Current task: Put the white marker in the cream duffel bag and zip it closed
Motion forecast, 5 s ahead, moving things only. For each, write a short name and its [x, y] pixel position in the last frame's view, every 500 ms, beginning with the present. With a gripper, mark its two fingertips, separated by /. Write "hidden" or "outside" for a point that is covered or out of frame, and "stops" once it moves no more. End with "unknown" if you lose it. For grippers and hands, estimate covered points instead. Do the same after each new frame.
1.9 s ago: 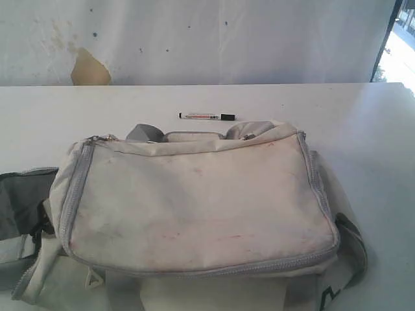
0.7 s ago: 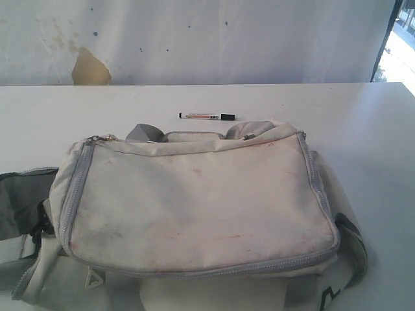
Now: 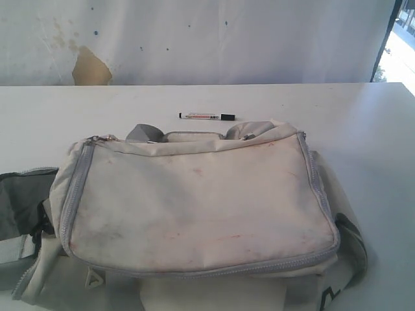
robot's left gripper: outside outside outside outside/[21, 151] [40, 152]/[72, 128] [69, 160]/[87, 134] [83, 147]/[84, 145] [92, 130]/[93, 129] [95, 121]/[95, 120] [96, 118]/[97, 117] [97, 118]/[98, 117]
robot's right gripper: outside outside [379, 190]/outside [340, 166]/[372, 172] [273, 142]/[297, 151] [220, 143]/[246, 150] [147, 126]/[173, 123] [117, 98]/[135, 116] [105, 99]/[121, 120] [109, 110]/[123, 131] [121, 106]/[134, 127]

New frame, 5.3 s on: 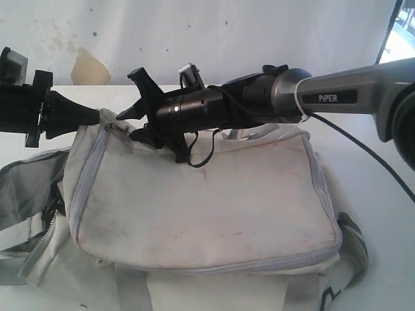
robot's left gripper: [97, 120]/[98, 119] [96, 127]/[97, 126] [92, 132]/[93, 130] [89, 125]/[90, 123] [90, 121]/[90, 119] [90, 118]/[90, 117] [90, 119]/[90, 117] [79, 133]/[83, 123] [56, 167]/[75, 139] [49, 190]/[68, 164] [45, 211]/[65, 184]
robot's right gripper: [120, 116]/[132, 135] [116, 130]/[125, 143] [120, 134]/[122, 137] [110, 115]/[113, 116] [105, 146]/[108, 147] [83, 186]/[86, 185] [95, 215]/[99, 213] [88, 214]/[93, 213] [82, 178]/[87, 178] [82, 176]/[86, 176] [82, 173]/[86, 173]

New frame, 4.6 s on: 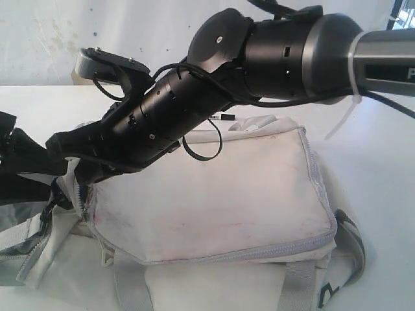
robot's left gripper: [49, 196]/[68, 169] [49, 215]/[68, 187] [64, 206]/[82, 180] [71, 204]/[88, 183] [69, 210]/[86, 189] [81, 202]/[86, 197] [84, 180]/[85, 179] [83, 179]/[84, 178] [79, 188]/[80, 187] [79, 189]/[79, 188] [78, 192]/[79, 191]
robot's right gripper: [82, 176]/[86, 176] [82, 172]/[86, 172] [82, 172]/[86, 172] [82, 172]/[86, 172] [82, 172]/[86, 172] [82, 172]/[87, 172] [86, 203]/[90, 202] [146, 229]/[150, 227] [215, 236]/[218, 233] [277, 228]/[281, 225] [338, 230]/[342, 228]

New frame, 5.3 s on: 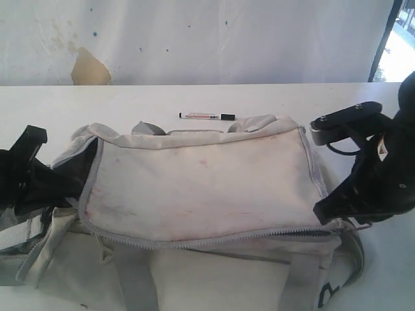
robot's left gripper: [78, 192]/[78, 191] [78, 193]/[78, 192] [79, 194]/[79, 193] [79, 200]/[83, 196] [40, 180]/[70, 176] [86, 191]/[81, 237] [106, 231]/[100, 252] [116, 198]/[104, 254] [118, 206]/[104, 261] [117, 227]/[116, 236] [127, 195]/[128, 198]
robot's right gripper: [360, 218]/[364, 216] [371, 186]/[375, 184] [367, 170]/[370, 168] [330, 183]/[356, 176] [323, 203]/[350, 199] [309, 193]/[335, 192] [308, 190]/[334, 189] [308, 189]/[334, 188] [307, 187]/[333, 185] [307, 187]/[333, 185] [305, 168]/[331, 167]

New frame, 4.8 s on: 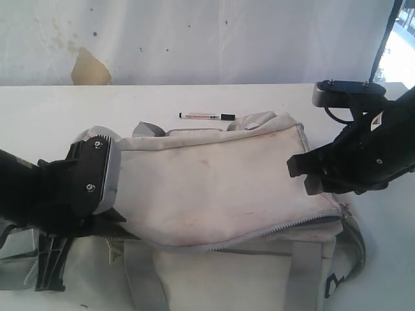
white marker: [207, 117] [207, 117] [207, 117] [207, 117] [207, 117] [207, 116] [207, 115] [210, 115] [220, 87] [230, 75] [242, 72]
robot's left gripper: [121, 225]/[120, 229] [126, 173]/[127, 176] [127, 174]/[128, 176] [128, 173]/[129, 176] [128, 169]/[129, 172] [127, 165]/[128, 167] [126, 161]/[127, 164] [126, 161]/[127, 164] [126, 153]/[127, 155] [120, 139]/[122, 142] [119, 127]/[121, 129]
robot's right gripper: [308, 189]/[334, 188] [288, 139]/[313, 137] [253, 99]/[272, 100] [235, 87]/[249, 85] [222, 99]/[234, 95] [222, 106]/[232, 98] [222, 122]/[230, 115] [224, 121]/[228, 118] [233, 93]/[238, 91] [244, 79]/[248, 78] [258, 71]/[263, 70]

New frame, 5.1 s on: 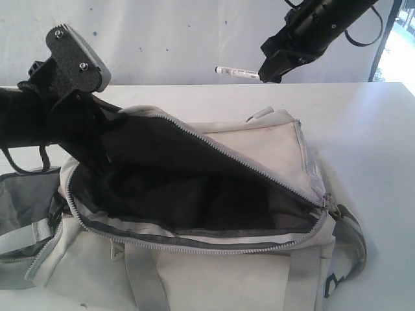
white marker: [245, 74] [259, 115] [272, 157] [242, 152] [214, 182] hidden hidden hidden hidden hidden hidden
robot's left gripper: [120, 118]/[122, 120] [135, 99]/[137, 102] [139, 76]/[141, 78] [142, 82]/[144, 84] [141, 79]/[142, 81] [141, 80]/[143, 83] [152, 93]/[153, 96] [122, 120]/[139, 161] [89, 127]/[106, 175] [107, 164]/[128, 206] [165, 164]/[191, 206]
robot's right gripper: [263, 76]/[268, 74] [303, 126]/[309, 122] [304, 168]/[309, 162] [281, 165]/[287, 160] [229, 181]/[236, 177] [218, 185]/[248, 172] [238, 189]/[261, 182] [260, 228]/[284, 219] [261, 224]/[286, 216] [305, 201]/[330, 195] [334, 202]/[356, 202]

